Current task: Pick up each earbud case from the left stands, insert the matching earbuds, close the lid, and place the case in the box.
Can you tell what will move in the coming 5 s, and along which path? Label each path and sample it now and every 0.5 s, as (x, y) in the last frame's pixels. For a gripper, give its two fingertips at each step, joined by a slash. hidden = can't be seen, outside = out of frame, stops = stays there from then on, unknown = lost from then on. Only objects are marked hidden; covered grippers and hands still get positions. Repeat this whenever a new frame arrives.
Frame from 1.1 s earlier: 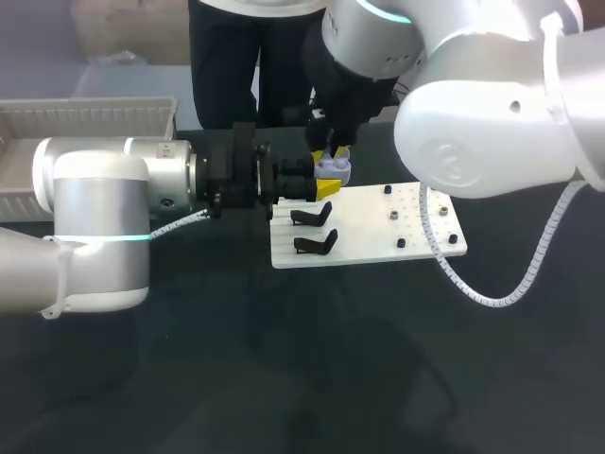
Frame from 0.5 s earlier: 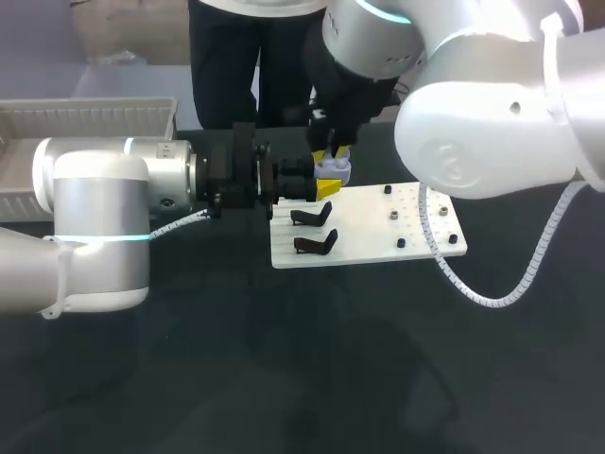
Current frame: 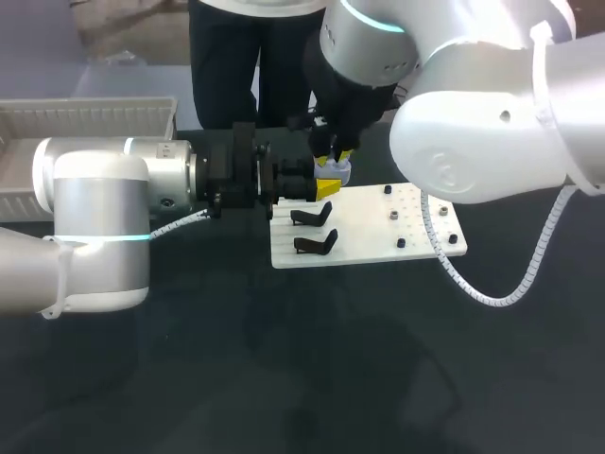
robot's right gripper: (325, 160)/(336, 158) (323, 160)/(333, 157) (323, 158)/(333, 155) (321, 160)/(332, 158) (321, 162)/(331, 159) (320, 162)/(330, 159) (316, 164)/(334, 158) (308, 137)/(328, 131) (325, 133)/(344, 130) (324, 149)/(343, 146) (327, 142)/(349, 140)

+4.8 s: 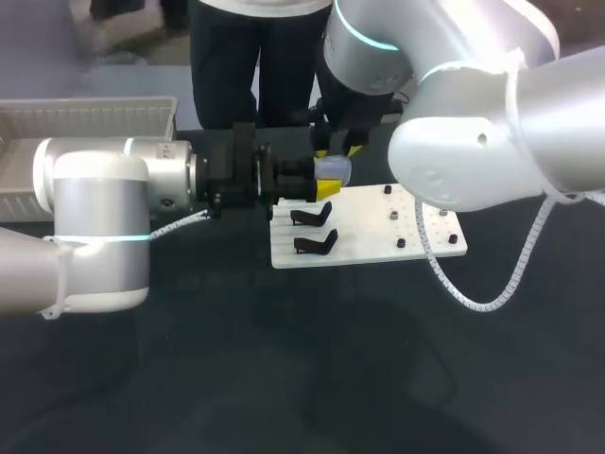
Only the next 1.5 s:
lavender earbud case: (333, 171) (323, 158) (225, 131) (147, 109)
robot's left gripper: (337, 172)/(339, 183) (328, 158)/(330, 170) (224, 107)/(228, 120) (133, 115)/(139, 127)
robot's right gripper: (326, 154)/(346, 151) (339, 128)/(380, 132) (339, 146)/(399, 159) (330, 155)/(391, 168)

